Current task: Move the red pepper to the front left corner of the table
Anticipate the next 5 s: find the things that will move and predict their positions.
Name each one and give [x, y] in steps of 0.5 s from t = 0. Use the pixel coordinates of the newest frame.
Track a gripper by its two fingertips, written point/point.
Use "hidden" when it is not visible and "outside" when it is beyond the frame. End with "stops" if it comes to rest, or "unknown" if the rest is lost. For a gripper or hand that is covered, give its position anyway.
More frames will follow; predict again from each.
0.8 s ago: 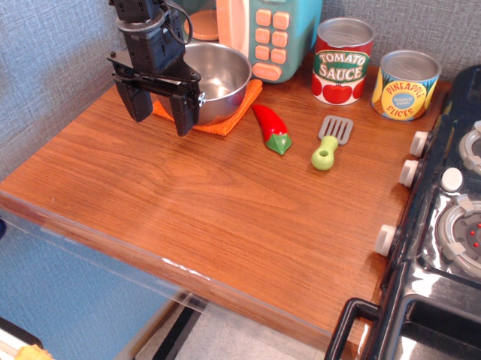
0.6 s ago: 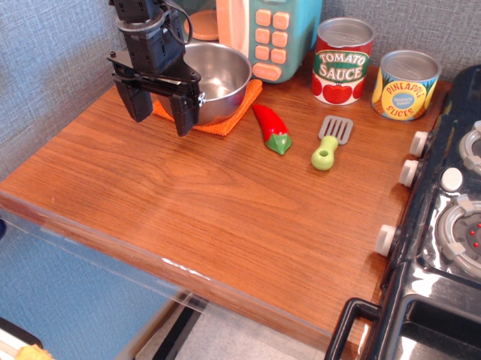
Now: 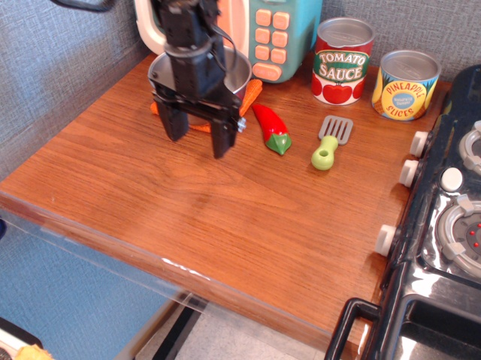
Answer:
red toy chili pepper: [273, 129] [273, 129] [273, 129] [276, 129] [283, 128] [268, 94] [228, 84] [147, 112] [66, 139] [90, 156] [92, 158]
black robot gripper: [175, 139]/[220, 156] [222, 140]/[269, 150] [244, 137]/[294, 139] [258, 141]/[298, 143] [268, 141]/[298, 143] [254, 105]/[284, 108] [212, 94]/[241, 98] [127, 119]/[151, 128] [42, 145]/[62, 157] [64, 155]/[92, 173] [63, 136]/[96, 157]

